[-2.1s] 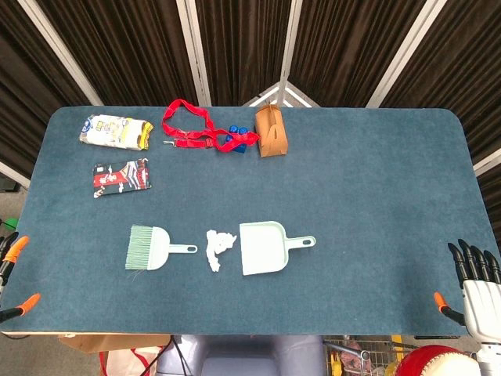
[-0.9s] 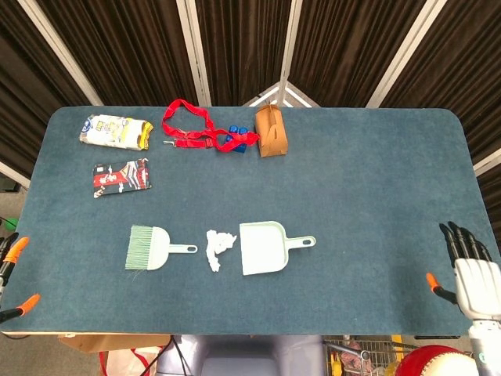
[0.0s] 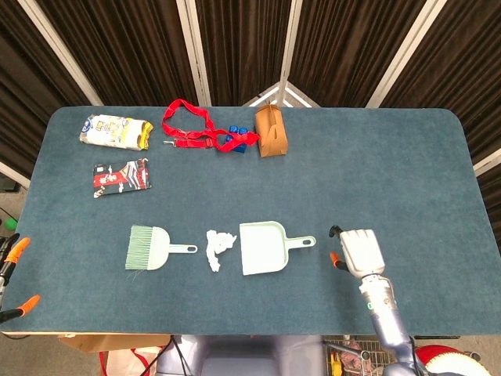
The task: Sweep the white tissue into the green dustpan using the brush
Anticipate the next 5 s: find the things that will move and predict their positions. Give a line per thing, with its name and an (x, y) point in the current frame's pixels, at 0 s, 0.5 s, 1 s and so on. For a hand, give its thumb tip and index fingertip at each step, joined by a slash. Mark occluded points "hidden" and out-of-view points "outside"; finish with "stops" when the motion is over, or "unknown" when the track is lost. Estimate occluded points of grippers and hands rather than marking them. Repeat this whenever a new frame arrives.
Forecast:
green dustpan: (271, 248) (271, 248) (271, 248) (270, 248) (271, 247) (277, 245) (289, 244) (291, 247) (292, 246) (295, 244) (297, 243)
left robot hand: (38, 296)/(29, 239) (38, 296)/(29, 239) (39, 296)/(30, 239) (40, 296)/(30, 239) (40, 296)/(30, 239) (41, 297)/(30, 239) (54, 289)/(50, 231) (90, 265)/(95, 225) (128, 252)/(134, 228) (155, 252)/(162, 231) (170, 254)/(175, 238)
right robot hand: (333, 253)/(330, 234) (324, 254)/(323, 235) (314, 251)/(312, 230) (305, 248)/(303, 227) (306, 246)/(303, 228) (308, 245)/(306, 231) (319, 245)/(318, 231) (322, 248)/(320, 234) (322, 246)/(321, 233) (325, 245)/(324, 232) (328, 244)/(326, 231)

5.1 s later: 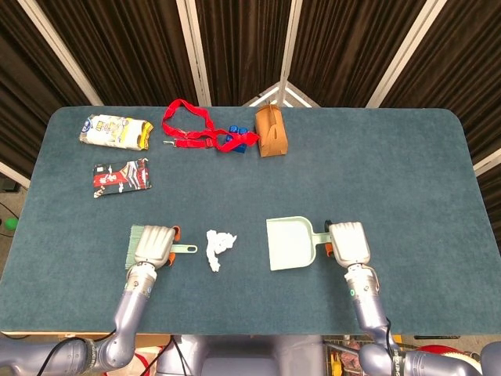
green hand brush: (157, 248) (160, 246) (177, 241) (199, 242) (222, 244) (252, 241) (243, 233) (224, 229) (238, 236) (266, 238) (271, 230)
crumpled white tissue: (219, 247) (219, 247) (219, 247) (220, 247) (222, 248) (243, 246) hidden (261, 240) (261, 240) (272, 239) (282, 240)
left robot hand: (172, 255)/(177, 239) (176, 253)/(180, 241) (189, 248)/(192, 236) (211, 248)/(212, 235) (236, 248)/(236, 236) (266, 246)/(267, 233) (254, 240)/(256, 227) (233, 239)/(236, 225) (248, 245)/(251, 233) (275, 249)/(277, 237) (277, 243)/(280, 230)
right robot hand: (328, 244)/(326, 231) (329, 244)/(327, 231) (328, 244)/(327, 231) (330, 245)/(328, 229) (327, 248)/(325, 231) (327, 246)/(325, 230) (327, 246)/(325, 229) (322, 248)/(320, 230) (318, 247)/(317, 229) (322, 245)/(321, 226) (325, 244)/(324, 225)

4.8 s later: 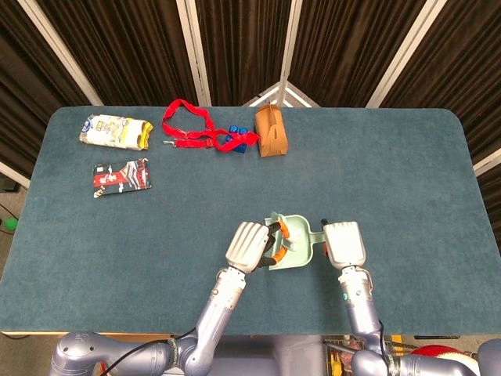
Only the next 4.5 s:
green hand brush: (276, 236) (262, 220) (237, 210) (217, 200) (181, 195) (165, 207) (157, 223) (180, 249) stops
left robot hand: (284, 249)/(287, 237) (267, 234)/(270, 221) (241, 226)/(244, 211) (218, 218)/(223, 203) (179, 214)/(190, 195) (158, 213)/(171, 188) (149, 215)/(166, 177) (128, 212)/(134, 168) (92, 258)/(94, 203) (63, 303)/(62, 246)
right robot hand: (325, 244)/(324, 225) (326, 245)/(324, 225) (326, 249)/(323, 219) (331, 248)/(326, 211) (338, 249)/(332, 210) (340, 248)/(334, 210) (345, 244)/(340, 206) (350, 243)/(345, 205) (359, 251)/(357, 212) (382, 272)/(387, 225)

